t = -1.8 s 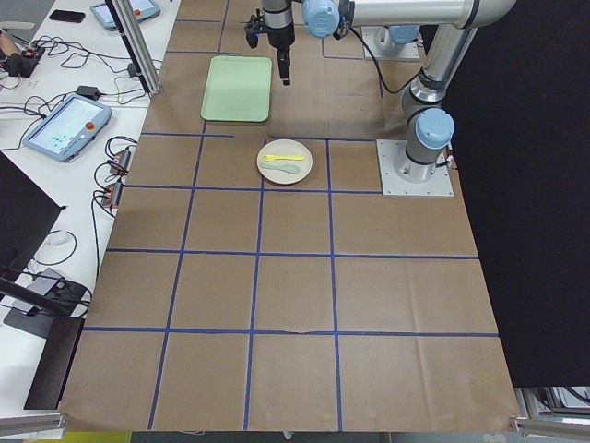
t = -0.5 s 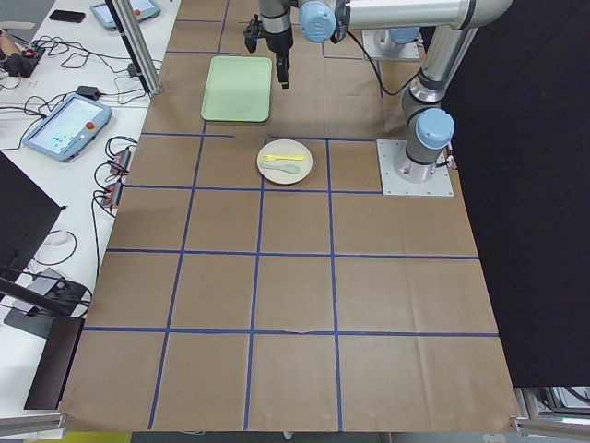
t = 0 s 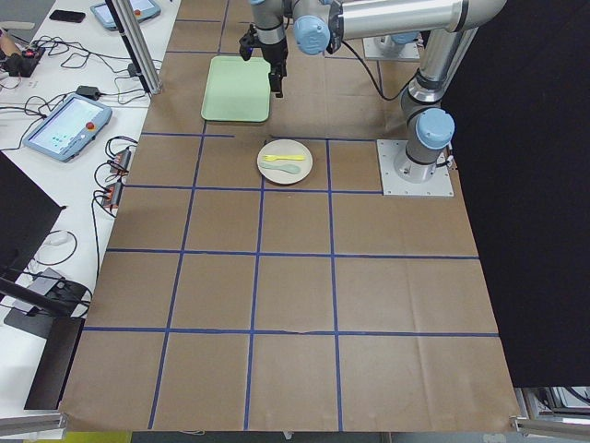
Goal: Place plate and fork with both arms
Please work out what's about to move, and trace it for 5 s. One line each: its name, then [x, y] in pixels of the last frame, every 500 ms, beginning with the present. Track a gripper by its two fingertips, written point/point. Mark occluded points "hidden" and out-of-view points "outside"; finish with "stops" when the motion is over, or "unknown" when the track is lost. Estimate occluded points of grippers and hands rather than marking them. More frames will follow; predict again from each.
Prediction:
white round plate: [285, 162] [285, 162] [285, 162] [285, 162] [285, 162] [285, 162] [285, 161] [285, 160] [286, 158] [284, 149] [274, 126]
yellow plastic fork: [283, 158] [283, 158] [283, 158] [283, 158] [283, 158] [283, 158] [283, 157] [284, 156] [285, 154] [283, 145] [273, 122]
pale green spoon: [281, 168] [281, 168] [281, 168] [281, 168] [281, 168] [281, 168] [281, 167] [282, 166] [283, 165] [280, 156] [270, 132]
robot's left gripper: [279, 99]/[283, 79] [273, 141]/[278, 120] [270, 175]/[275, 154] [272, 187]/[277, 165] [279, 189]/[283, 169] [283, 187]/[285, 175] [285, 185]/[287, 178] [286, 183]/[287, 181] [286, 182]/[286, 181] [285, 172]/[285, 171] [275, 147]/[275, 146]

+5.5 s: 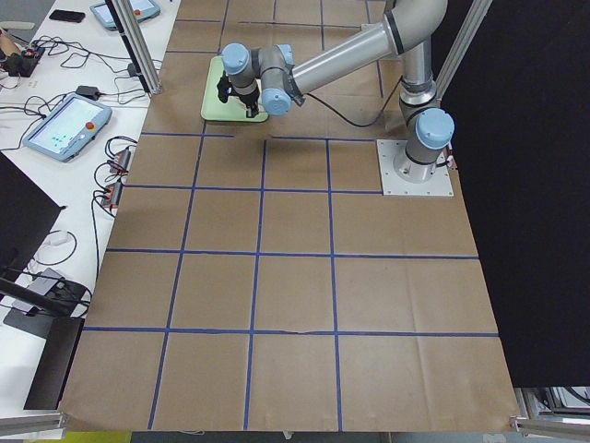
white round plate: [257, 94] [249, 86] [244, 81] stops
yellow plastic fork: [257, 91] [249, 83] stops
pale green spoon: [254, 100] [246, 91] [241, 87] stops
robot's left gripper: [259, 117]/[259, 116] [245, 101]/[245, 100] [240, 102]/[240, 101] [241, 104]/[241, 104] [243, 102]/[243, 101] [243, 102]/[244, 97] [241, 97]/[243, 79] [253, 75]/[256, 57] [273, 63]/[275, 45] [282, 56]/[285, 39] [284, 53]/[288, 35]
robot's right gripper: outside outside outside outside outside outside outside outside outside [262, 5]/outside [245, 38]/[246, 24]

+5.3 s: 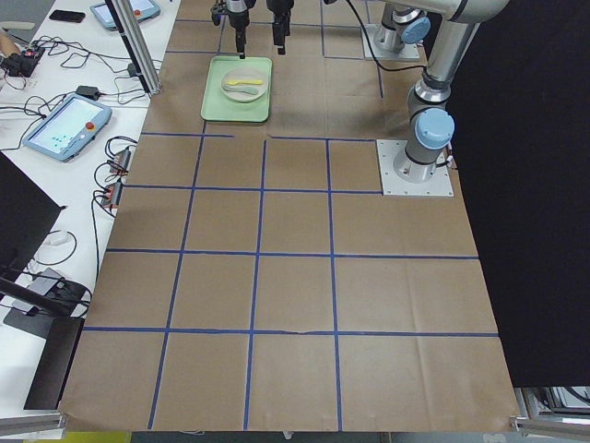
yellow plastic fork: [244, 82] [244, 82] [244, 82] [244, 82] [244, 82] [244, 82] [243, 80] [243, 75] [245, 68] stops
robot's right gripper: [244, 56]/[245, 42] [240, 74]/[242, 62] [243, 80]/[244, 72] [244, 83]/[245, 76] [245, 84]/[245, 78] [245, 85]/[246, 80] [244, 83]/[244, 80] [243, 73]/[243, 71] [247, 61]/[247, 58] stops

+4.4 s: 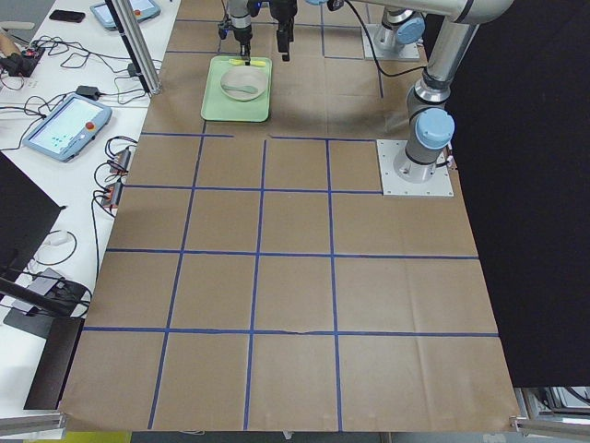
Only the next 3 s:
robot's right gripper: [248, 64]/[249, 62] [247, 65]/[247, 63] [243, 59]/[245, 48] [257, 23]/[257, 10] outside outside outside

